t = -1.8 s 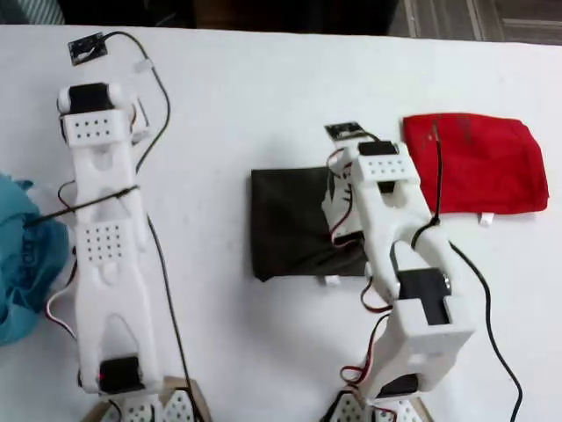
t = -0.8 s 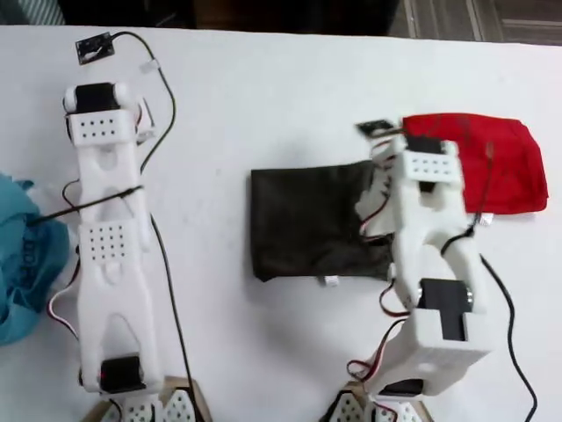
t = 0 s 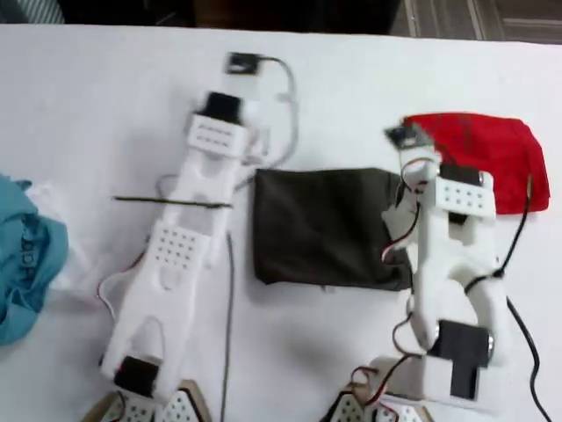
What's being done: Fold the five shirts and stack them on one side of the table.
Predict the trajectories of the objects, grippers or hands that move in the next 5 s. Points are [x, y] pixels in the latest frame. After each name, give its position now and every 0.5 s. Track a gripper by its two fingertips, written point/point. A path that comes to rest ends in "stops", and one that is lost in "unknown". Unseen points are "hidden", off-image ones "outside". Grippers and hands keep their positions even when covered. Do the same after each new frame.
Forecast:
dark green shirt: [331, 228] [331, 228] [326, 224] [321, 222] stops
left gripper: [240, 162]/[242, 155] [270, 180]/[273, 174] [261, 179]/[264, 173] [251, 177]/[254, 171] [236, 164]/[239, 158] [237, 189]/[240, 182] [244, 234]/[247, 227] [259, 260]/[262, 254] [258, 268]/[261, 262] [255, 255]/[258, 249] [241, 235]/[243, 228]
right gripper: [400, 246]/[399, 239] [414, 235]/[414, 228] [388, 264]/[387, 257] [379, 274]/[378, 267] [391, 231]/[389, 224] [387, 187]/[387, 180] [374, 180]/[373, 173] [368, 184]/[368, 178] [369, 184]/[368, 178] [371, 168]/[371, 161] [374, 174]/[374, 167]

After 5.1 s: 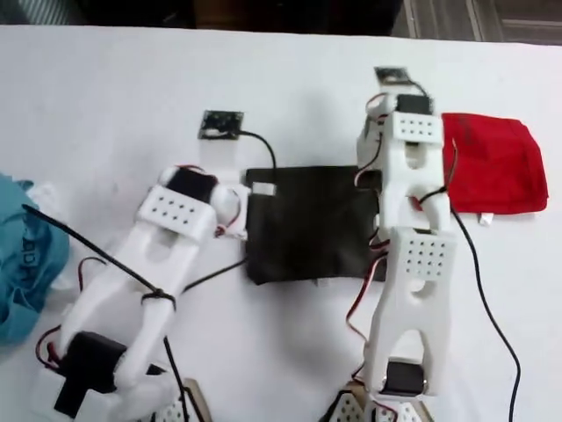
dark green shirt: [320, 224] [320, 224] [320, 224] [320, 224] [320, 224] [320, 224] [319, 225] [318, 226] [321, 226] [335, 208] [399, 149]
left gripper: [237, 231]/[239, 224] [206, 217]/[207, 210] [199, 215]/[199, 208] [191, 214]/[192, 207] [182, 212]/[182, 205] [171, 211]/[171, 204] [165, 208]/[165, 201] stops
right gripper: [375, 177]/[374, 170] [401, 168]/[401, 159] [395, 185]/[399, 174] [388, 202]/[396, 188] [380, 213]/[392, 197] [369, 213]/[386, 198] [360, 213]/[380, 200] [358, 215]/[371, 207] [367, 209]/[371, 205] [380, 183]/[383, 178] [431, 140]/[431, 133]

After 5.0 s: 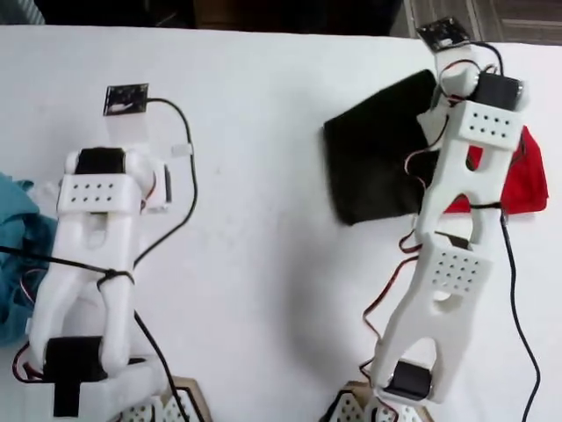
dark green shirt: [399, 149] [465, 136] [472, 140] [484, 144] [485, 149] stops
left gripper: [164, 206]/[164, 199] [164, 206]/[164, 199] [165, 207]/[165, 200] [165, 207]/[165, 200] [165, 207]/[165, 200] [165, 207]/[165, 200] [165, 207]/[165, 200] [165, 215]/[165, 208] stops
right gripper: [431, 140]/[431, 133] [493, 136]/[492, 129] [503, 145]/[502, 138] [518, 148]/[519, 139] [525, 146]/[527, 130] [485, 153]/[487, 138] [490, 147]/[493, 135] [521, 149]/[523, 141] [475, 142]/[478, 134] [491, 154]/[493, 147] [525, 164]/[528, 157]

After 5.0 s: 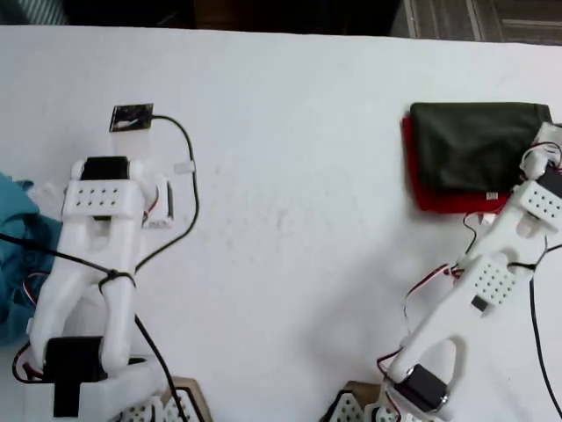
teal shirt: [13, 257] [13, 257] [13, 257] [13, 257] [13, 257] [13, 257] [13, 257] [13, 257] [13, 257] [13, 257] [35, 228]
left gripper: [166, 218]/[166, 211] [166, 220]/[166, 213] [165, 223]/[165, 216] [161, 221]/[161, 214] [158, 220]/[158, 212] [152, 219]/[152, 210] [131, 219]/[130, 209] [116, 225]/[113, 213] outside outside outside
right gripper: [525, 164]/[528, 157] [516, 154]/[519, 147] [488, 146]/[490, 139] [471, 154]/[472, 147] [454, 162]/[453, 155] [439, 169]/[439, 162] [433, 181]/[432, 174] [427, 179]/[425, 172] [403, 217]/[401, 209] [388, 265]/[386, 258] [386, 279]/[383, 271]

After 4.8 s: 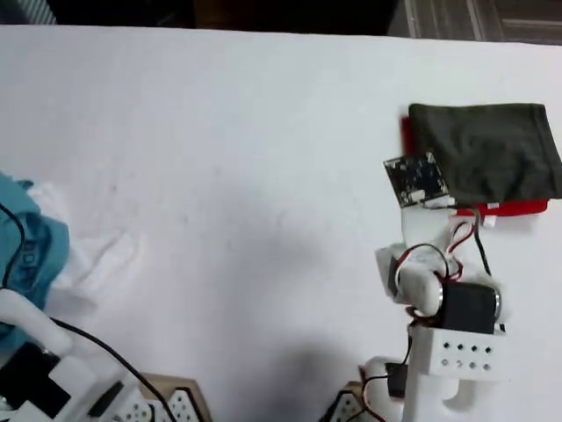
teal shirt: [13, 257] [67, 185] [183, 213] [194, 228] [191, 229] [191, 229] [191, 229] [191, 229] [190, 228] [189, 227] [201, 223]
left gripper: outside [75, 168]/[73, 159] [160, 200]/[163, 193] [163, 215]/[168, 199] [78, 223]/[76, 212] [47, 230]/[43, 221] [41, 232]/[37, 224] stops
right gripper: [388, 279]/[385, 271] [382, 279]/[380, 272] [406, 275]/[406, 267] [389, 268]/[387, 260] [320, 271]/[315, 263] [272, 270]/[268, 255] [249, 266]/[252, 244] [238, 264]/[250, 240] [233, 261]/[245, 244] [233, 255]/[237, 248] [280, 222]/[280, 216]

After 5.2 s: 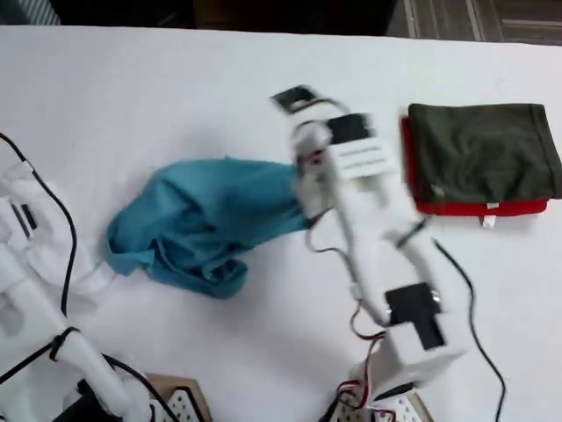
teal shirt: [210, 221] [290, 212] [286, 214] [286, 214] [286, 214] [285, 214] [286, 214] [284, 213] [277, 212] [285, 209] [289, 206]
left gripper: [42, 231]/[38, 223] [130, 236]/[129, 226] [190, 244]/[195, 229] [198, 248]/[212, 228] [204, 244]/[225, 224] [208, 241]/[232, 221] [209, 242]/[230, 225] [203, 241]/[206, 236] [174, 220]/[175, 214] [176, 243]/[179, 236] [197, 257]/[202, 251]
right gripper: [311, 201]/[310, 194] [428, 180]/[428, 173] [412, 199]/[413, 192] [410, 200]/[411, 193] [401, 201]/[402, 194] [396, 202]/[397, 195] [394, 202]/[395, 195] [395, 200]/[396, 193] [398, 187]/[399, 180] [408, 162]/[409, 155] [401, 145]/[401, 138]

